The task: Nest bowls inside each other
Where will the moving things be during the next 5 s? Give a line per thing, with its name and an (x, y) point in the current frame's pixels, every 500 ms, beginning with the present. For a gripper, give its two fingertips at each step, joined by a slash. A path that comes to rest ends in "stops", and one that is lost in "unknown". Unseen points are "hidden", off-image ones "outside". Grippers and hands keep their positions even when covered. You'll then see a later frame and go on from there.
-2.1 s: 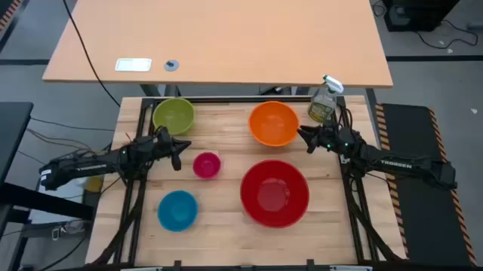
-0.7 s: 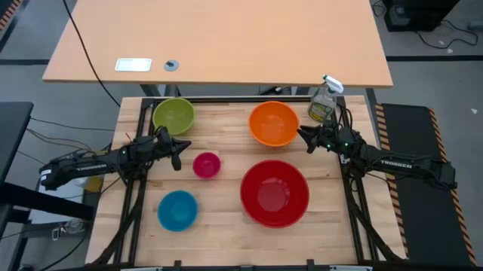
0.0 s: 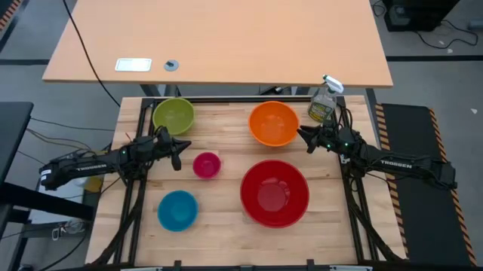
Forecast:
orange bowl: (274, 123) (274, 123) (274, 123) (274, 123) (274, 123) (274, 123) (274, 125) (274, 131) (274, 141) (275, 152) (276, 182)
robot's left gripper: (192, 143)/(192, 143) (192, 137)/(192, 137) (185, 127)/(185, 127) (179, 119)/(179, 119) (179, 119)/(179, 119) (178, 118)/(178, 118) (182, 114)/(183, 114) (192, 116)/(196, 118) stops
robot's right gripper: (298, 129)/(301, 126) (298, 129)/(301, 126) (298, 129)/(301, 126) (305, 117)/(306, 115) (288, 129)/(290, 125) (290, 120)/(296, 117) (295, 129)/(304, 127) (292, 133)/(296, 131) (293, 124)/(293, 124) (280, 128)/(281, 127) (274, 161)/(274, 160)

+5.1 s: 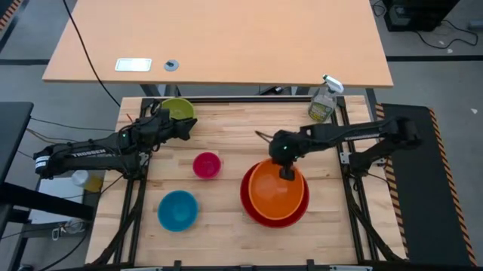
green bowl: (174, 117) (174, 117) (174, 117) (174, 117) (174, 117) (174, 117) (174, 117) (173, 117) (183, 119) (211, 123) (262, 146)
robot's left gripper: (193, 118)/(197, 119) (193, 118)/(197, 119) (186, 118)/(191, 120) (156, 125)/(163, 124) (158, 127)/(166, 126) (166, 129)/(172, 135) (172, 129)/(174, 136) (175, 134)/(176, 138) (185, 139)/(185, 139) (217, 144)/(217, 144) (263, 167)/(263, 167)
robot's right gripper: (273, 163)/(274, 162) (273, 173)/(273, 169) (275, 156)/(276, 146) (269, 137)/(271, 129) (258, 138)/(260, 130) (260, 142)/(262, 133) (258, 139)/(260, 131) (258, 139)/(260, 131) (264, 140)/(266, 132) (278, 127)/(280, 120) (291, 133)/(295, 127)

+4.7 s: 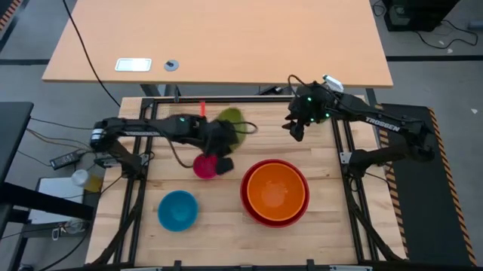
green bowl: (229, 129) (284, 157) (287, 184) (279, 192) (276, 198) (275, 200) (274, 200) (273, 196) stops
robot's left gripper: (233, 151)/(233, 151) (276, 181)/(276, 181) (269, 201)/(269, 202) (268, 204)/(266, 208) (268, 201)/(265, 211) (264, 199)/(262, 209) (255, 199)/(253, 208) (264, 195)/(261, 205) (258, 194)/(256, 203) (220, 206)/(216, 214) (197, 196)/(193, 205)
robot's right gripper: (283, 127)/(285, 121) (298, 131)/(301, 124) (302, 128)/(306, 122) (302, 129)/(306, 123) (302, 128)/(306, 122) (300, 128)/(304, 122) (299, 128)/(303, 122) (299, 127)/(303, 121) (298, 134)/(302, 129) stops

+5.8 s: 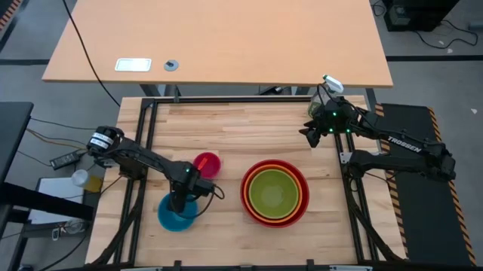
blue bowl: (177, 211) (195, 211) (230, 198) (266, 187) (277, 190) (275, 194) stops
small pink bowl: (207, 165) (207, 165) (207, 165) (207, 165) (207, 165) (207, 165) (207, 165) (207, 164) (207, 163) (221, 161) (247, 165)
robot's left gripper: (182, 188)/(180, 195) (189, 194)/(189, 195) (221, 179)/(221, 179) (270, 168)/(270, 168) (268, 178)/(268, 179) (266, 174)/(270, 182) (245, 159)/(246, 168) (208, 149)/(211, 156) (199, 152)/(203, 157) (205, 159)/(205, 159) (243, 151)/(243, 151)

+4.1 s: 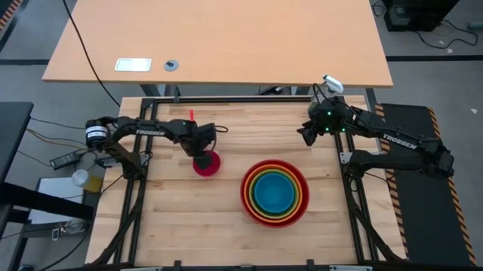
small pink bowl: (207, 163) (225, 161) (255, 167) (272, 184) (273, 192) stops
robot's left gripper: (199, 155)/(202, 159) (210, 157)/(210, 157) (251, 154)/(251, 155) (273, 170)/(273, 171) (275, 176)/(275, 180) (273, 167)/(274, 178) (274, 163)/(274, 170) (264, 143)/(265, 149) (253, 144)/(255, 150) (209, 138)/(212, 142) (193, 145)/(195, 148)
robot's right gripper: (297, 131)/(302, 126) (297, 130)/(301, 125) (295, 132)/(299, 127) (297, 129)/(301, 124) (297, 130)/(301, 125) (300, 128)/(304, 123) (315, 120)/(319, 116) (328, 124)/(331, 120) (316, 124)/(317, 121) (311, 123)/(313, 122) (312, 122)/(315, 121)

